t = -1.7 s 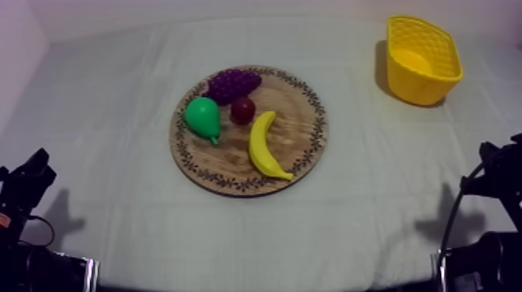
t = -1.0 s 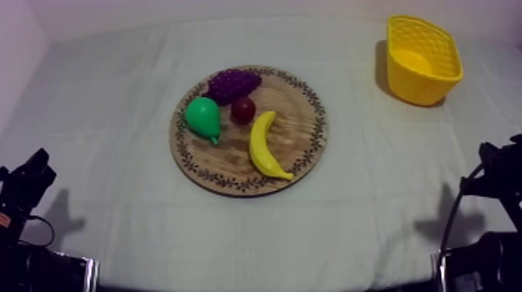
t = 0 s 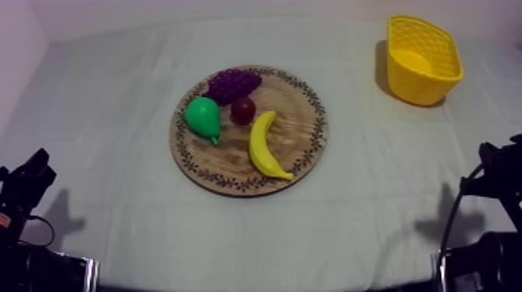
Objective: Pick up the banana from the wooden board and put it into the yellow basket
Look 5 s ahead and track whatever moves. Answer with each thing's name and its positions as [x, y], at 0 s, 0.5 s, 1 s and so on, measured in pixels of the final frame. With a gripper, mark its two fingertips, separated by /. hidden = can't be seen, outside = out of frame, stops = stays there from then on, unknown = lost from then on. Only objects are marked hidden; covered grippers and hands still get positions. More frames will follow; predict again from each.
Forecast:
robot's right gripper: [483, 148]/[483, 148] [487, 143]/[487, 143] [483, 73]/[483, 73] [408, 61]/[408, 61] [333, 135]/[333, 135] [298, 166]/[334, 142] [299, 167]/[331, 147] [269, 165]/[301, 147] [239, 149]/[268, 134] [247, 142]/[273, 129] [253, 142]/[276, 133]

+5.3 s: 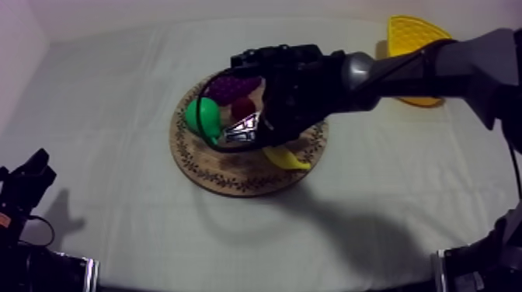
yellow banana: [275, 140] [300, 83] [364, 45] [408, 41] [420, 50] [422, 57] [423, 66] [418, 68] stops
robot's right gripper: [258, 140]/[278, 133] [273, 93]/[294, 88] [348, 21]/[367, 22] [404, 25]/[421, 29] [409, 39]/[425, 44] [411, 38]/[425, 42] [451, 38]/[452, 39] [469, 116]/[470, 117] [478, 150]/[478, 150] stops

